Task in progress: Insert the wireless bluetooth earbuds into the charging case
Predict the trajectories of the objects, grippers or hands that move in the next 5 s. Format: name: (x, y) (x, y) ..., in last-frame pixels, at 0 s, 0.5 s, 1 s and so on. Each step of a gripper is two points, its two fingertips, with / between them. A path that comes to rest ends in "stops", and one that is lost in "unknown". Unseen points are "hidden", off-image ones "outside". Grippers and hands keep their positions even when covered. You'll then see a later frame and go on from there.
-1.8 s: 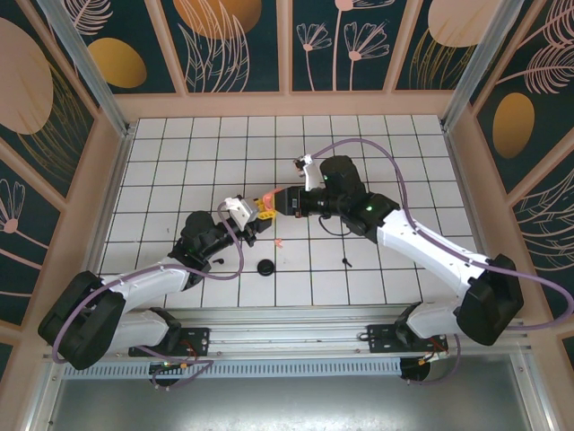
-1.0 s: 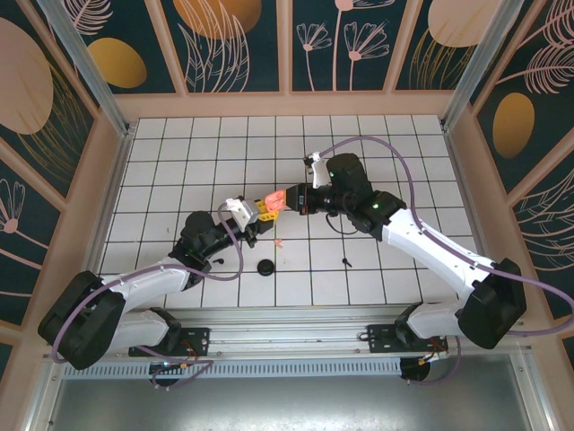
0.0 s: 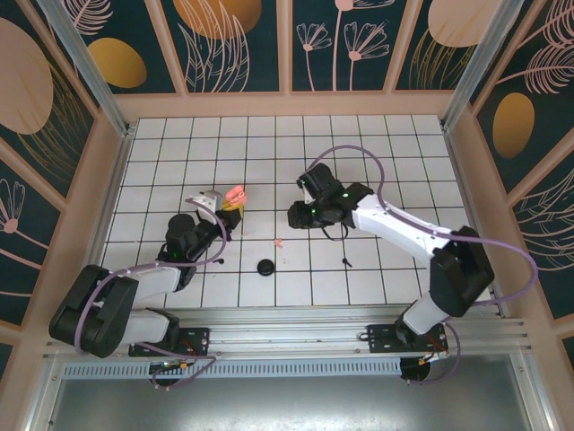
pink charging case: (236, 196) (231, 199) (229, 201) (229, 201) (229, 201) (238, 198) (258, 192) (262, 192) stops
pink earbud: (278, 242) (278, 242) (278, 242) (278, 242) (278, 242) hidden (265, 189) (260, 189) (258, 189) (259, 189) (263, 189)
robot's left gripper: (236, 203)/(239, 204) (229, 207)/(232, 208) (229, 207)/(232, 208) (229, 207)/(232, 208) (229, 208)/(232, 209) (236, 205)/(239, 207) (260, 200)/(263, 202) (266, 199)/(268, 202) stops
robot's right gripper: (293, 220)/(303, 219) (279, 236)/(291, 233) (273, 237)/(284, 233) (275, 241)/(283, 238) (276, 241)/(282, 239) (275, 213)/(281, 212) (269, 193)/(274, 191) (260, 189)/(265, 186) (259, 189)/(264, 186) (261, 188)/(266, 185) (265, 189)/(269, 186)

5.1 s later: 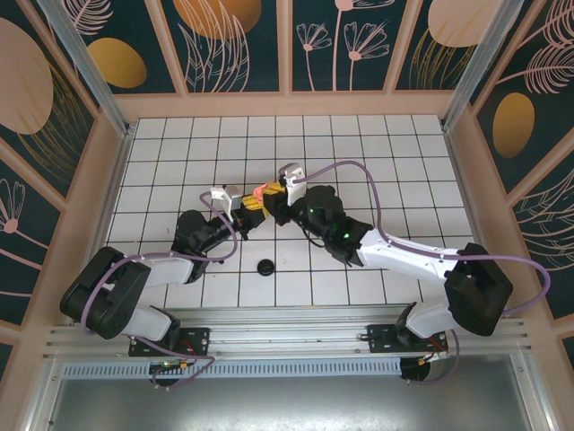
pink earbud: (264, 189) hidden hidden (331, 257) (331, 257) (330, 257) (328, 257) (326, 258) stops
robot's right gripper: (265, 190)/(270, 187) (265, 195)/(273, 189) (263, 196)/(276, 186) (291, 198)/(304, 195) (327, 247)/(339, 249) (331, 255)/(340, 257) (326, 255)/(336, 256) (314, 240)/(323, 241) (320, 249)/(330, 251) (321, 252)/(331, 254) (319, 254)/(329, 256)

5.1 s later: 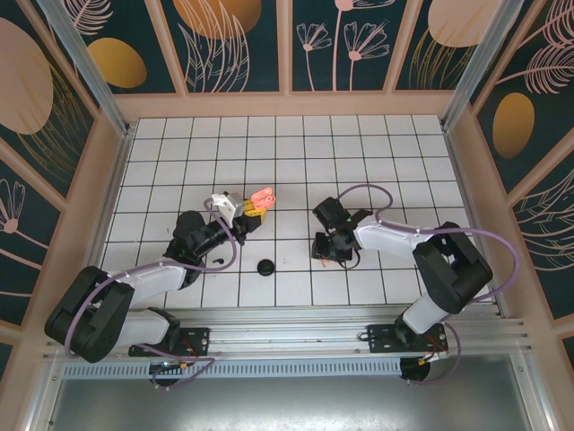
pink earbud: (325, 262) (324, 262) (323, 262) (323, 262) (324, 262) (324, 261) (325, 261) hidden (286, 193) (281, 194) (275, 194)
robot's left gripper: (261, 205)/(264, 208) (261, 205)/(264, 208) (261, 205)/(264, 208) (261, 205)/(264, 209) (261, 205)/(264, 209) (261, 206)/(264, 209) (262, 206)/(264, 209) (267, 204)/(270, 207) (274, 203)/(277, 206) stops
robot's right gripper: (318, 255)/(328, 256) (318, 255)/(329, 256) (320, 258)/(329, 259) (321, 261)/(332, 262) (321, 259)/(331, 259) (320, 258)/(329, 258) (319, 249)/(325, 249) (303, 195)/(309, 194) (282, 193)/(287, 189) (270, 197)/(275, 193) (271, 197)/(276, 193)

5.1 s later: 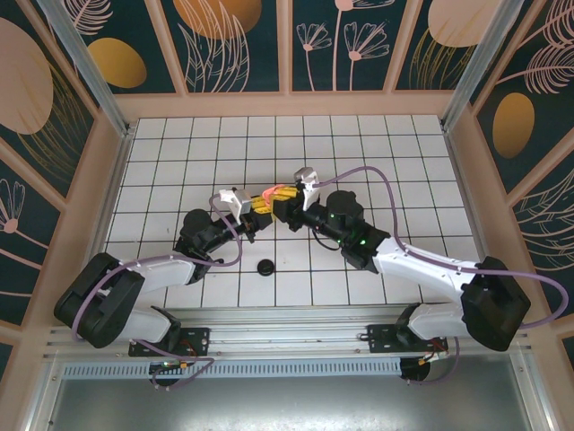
pink charging case: (274, 195) (274, 195) (273, 195) (273, 196) (273, 198) (273, 200) (272, 201) (272, 201) (272, 201) (261, 195) (244, 190)
pink earbud: (274, 194) (274, 196) (314, 247) (341, 290) (340, 309) (340, 316) (340, 316) (340, 317) hidden hidden hidden
pink earbud: hidden hidden hidden hidden (279, 198) (279, 199) (278, 200) (278, 200) (278, 200) (267, 194) (251, 189)
robot's left gripper: (274, 202)/(277, 205) (274, 202)/(276, 206) (273, 203)/(276, 207) (272, 202)/(275, 206) (271, 203)/(273, 207) (270, 206)/(273, 209) (270, 206)/(273, 210) (270, 206)/(273, 210) (270, 207)/(272, 211) (266, 203)/(269, 206) (237, 196)/(240, 198)
robot's right gripper: (271, 197)/(277, 193) (274, 199)/(279, 195) (272, 201)/(282, 195) (279, 197)/(291, 191) (311, 240)/(323, 241) (332, 303)/(345, 306) (337, 314)/(349, 316) (338, 319)/(347, 319) (331, 308)/(337, 309) (320, 264)/(326, 263) (321, 258)/(325, 254)

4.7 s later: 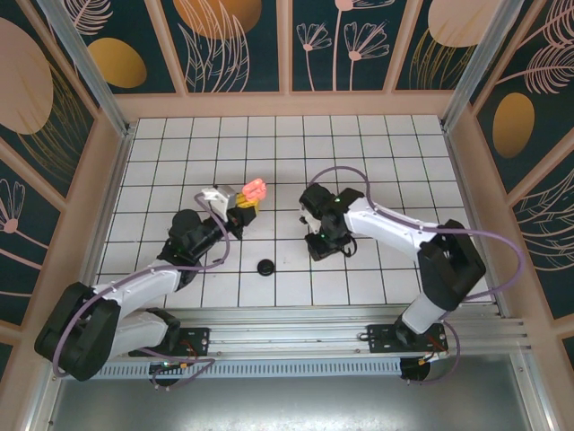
pink charging case: (254, 190) (238, 190) (235, 190) (235, 190) (236, 191) stops
pink earbud: (260, 189) (244, 188) (241, 188) (241, 189) (242, 189) (243, 190) stops
robot's left gripper: (253, 197)/(257, 200) (235, 195)/(238, 197) (235, 197)/(238, 199) stops
robot's right gripper: (318, 256)/(323, 254) (322, 263)/(325, 258) (322, 270)/(328, 261) (315, 260)/(326, 256) (320, 274)/(333, 278) (316, 267)/(329, 272) (316, 263)/(327, 267) (309, 252)/(321, 256) (315, 252)/(327, 257) (314, 263)/(325, 266) (311, 259)/(320, 262)

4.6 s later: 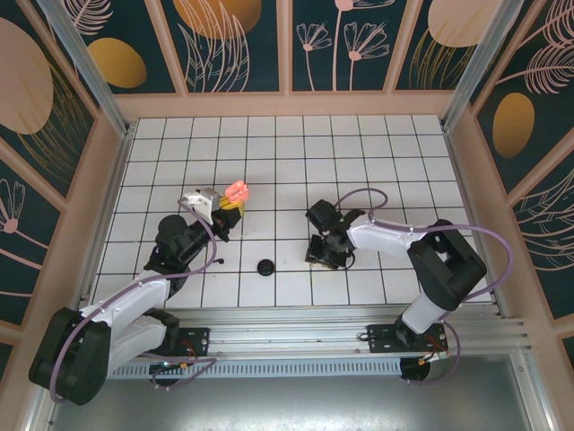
pink charging case: (237, 192) (240, 195) (243, 197) (248, 200) (271, 207) (274, 203) stops
pink earbud: (316, 262) hidden hidden hidden hidden (275, 198) (273, 198) (270, 198) stops
pink earbud: (243, 190) (246, 193) (249, 196) (254, 199) (277, 206) hidden hidden hidden hidden hidden (279, 201)
robot's left gripper: (236, 199)/(240, 201) (236, 200)/(240, 202) (236, 200)/(240, 202) (247, 207)/(250, 209) (269, 211)/(271, 215) (274, 208)/(276, 211) stops
robot's right gripper: (312, 261)/(323, 264) (310, 259)/(320, 262) (312, 259)/(319, 260) (305, 234)/(310, 234) (296, 203)/(301, 201) (277, 200)/(282, 197) (271, 202)/(275, 199) (269, 199)/(274, 196) (270, 204)/(274, 200) stops

